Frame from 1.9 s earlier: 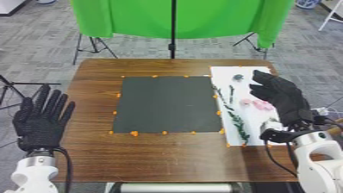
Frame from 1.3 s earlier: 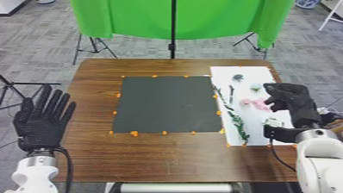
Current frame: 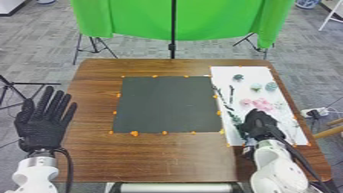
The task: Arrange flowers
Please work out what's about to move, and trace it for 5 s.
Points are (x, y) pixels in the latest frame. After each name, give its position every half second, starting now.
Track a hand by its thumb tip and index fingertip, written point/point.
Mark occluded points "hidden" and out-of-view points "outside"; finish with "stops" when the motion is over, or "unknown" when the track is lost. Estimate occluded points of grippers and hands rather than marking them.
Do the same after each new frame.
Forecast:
green leafy sprig: (238, 127) (237, 127) (236, 109) (189, 107) (153, 108) (141, 119) (138, 125) (138, 124) (139, 121) (140, 119) (141, 118)
left robot hand: (29, 99)/(50, 87) (29, 100)/(51, 87) (21, 102)/(43, 89) (29, 100)/(51, 89) (42, 96)/(62, 86) (47, 93)/(67, 84) (39, 96)/(60, 86) (37, 98)/(57, 87) (40, 96)/(60, 86) (43, 95)/(63, 85) (45, 95)/(63, 84)
right robot hand: (237, 127)/(247, 118) (237, 129)/(244, 121) (235, 112)/(242, 109) (187, 109)/(193, 106) (152, 111)/(158, 107) (144, 114)/(151, 108) (134, 114)/(143, 104) (128, 116)/(138, 104) (130, 120)/(138, 107) (131, 123)/(138, 110) (130, 124)/(137, 111)

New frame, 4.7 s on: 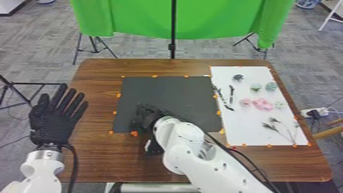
thin branched stem with olive buds: (282, 130) (282, 130) (282, 130) (282, 130) hidden (282, 130) (281, 130) (280, 130) (280, 130) (277, 127) (240, 113)
left robot hand: (44, 94)/(64, 84) (45, 95)/(63, 85) (45, 96)/(63, 85) (37, 97)/(56, 86) (28, 99)/(48, 87) (25, 102)/(44, 89) (27, 103)/(46, 90) (29, 104)/(47, 91) (30, 104)/(47, 92) (31, 104)/(48, 92) (36, 105)/(54, 93)
right robot hand: (131, 124)/(138, 112) (130, 123)/(137, 111) (129, 123)/(137, 110) (153, 107)/(164, 95) (244, 93)/(257, 83) (280, 113)/(292, 102) (281, 119)/(291, 109) (283, 125)/(290, 116) (282, 130)/(287, 122) (278, 128)/(282, 122) (241, 115)/(246, 109)

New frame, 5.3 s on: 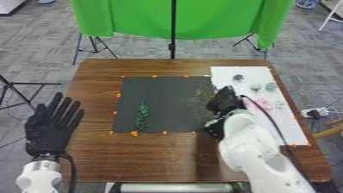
thin branched stem with olive buds: (206, 102) (171, 114) (167, 119) stops
left robot hand: (41, 105)/(59, 93) (52, 99)/(70, 89) (58, 97)/(74, 88) (47, 103)/(64, 93) (45, 105)/(62, 95) (51, 103)/(68, 93) (54, 103)/(71, 94) (54, 104)/(71, 95) (53, 105)/(70, 96) (51, 107)/(69, 97) (49, 108)/(68, 99)
right robot hand: (207, 107)/(213, 100) (173, 118)/(176, 112) (165, 121)/(168, 114) (177, 114)/(186, 107) (174, 118)/(186, 109) (164, 120)/(175, 111) (161, 119)/(173, 111) (166, 114)/(178, 106) (180, 109)/(190, 100) (199, 103)/(207, 94) (218, 96)/(223, 87)

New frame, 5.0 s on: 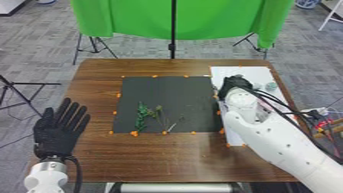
long dark green stem: (222, 99) (220, 98) (215, 97) (196, 109) (185, 116) stops
small round pink rose: hidden hidden hidden hidden (245, 102) (245, 102) hidden hidden hidden (231, 113) (234, 118)
right robot hand: (218, 96)/(223, 87) (221, 96)/(224, 89) (213, 98)/(218, 91) (198, 108)/(203, 101) (189, 110)/(197, 102) (196, 100)/(206, 92) (217, 97)/(222, 89) (238, 102)/(241, 93) (242, 100)/(243, 92) (241, 95)/(240, 89) (239, 101)/(240, 89)

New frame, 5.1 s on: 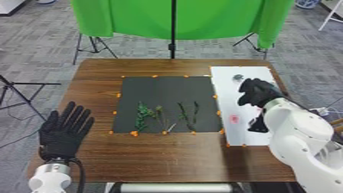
small round pink rose: (234, 119) (235, 117) (213, 112) (170, 113) (128, 115) stops
large pink petalled flower: (267, 107) (267, 107) (267, 107) (267, 107) (267, 107) (267, 107) (267, 107) hidden (267, 107) (270, 108) (224, 95)
left robot hand: (55, 112)/(72, 102) (55, 112)/(72, 103) (54, 112)/(71, 102) (55, 108)/(72, 99) (57, 104)/(73, 95) (53, 106)/(70, 97) (50, 108)/(67, 99) (47, 109)/(64, 100) (50, 108)/(67, 99) (51, 108)/(69, 99) (51, 110)/(69, 101)
right robot hand: (239, 103)/(240, 90) (233, 119)/(236, 110) (212, 110)/(213, 103) (170, 113)/(168, 104) (127, 115)/(123, 105) (153, 101)/(152, 90) (179, 87)/(181, 75) (244, 91)/(245, 77) (263, 104)/(264, 95) (269, 107)/(268, 101) (223, 96)/(222, 90)

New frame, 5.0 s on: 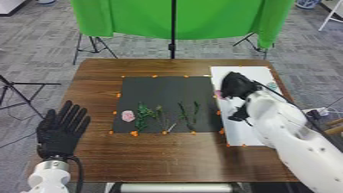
large pink petalled flower: (224, 95) (159, 90) (135, 96) (141, 100) stops
small white-green blossom: hidden (279, 105) (279, 105) (279, 105) (279, 105) hidden (279, 105) hidden hidden hidden (159, 107)
left robot hand: (51, 110)/(69, 101) (61, 107)/(77, 99) (66, 103)/(82, 96) (63, 105)/(80, 97) (56, 108)/(73, 99) (50, 111)/(68, 102) (50, 112)/(68, 103) (52, 112)/(69, 103) (54, 111)/(71, 102) (56, 110)/(73, 102) (57, 110)/(74, 101)
right robot hand: (223, 96)/(222, 90) (161, 90)/(156, 83) (138, 95)/(133, 87) (157, 94)/(153, 84) (186, 85)/(185, 75) (235, 88)/(237, 76) (275, 104)/(280, 95) (260, 109)/(262, 101) (218, 106)/(216, 97) (176, 103)/(171, 92) (151, 101)/(143, 90)

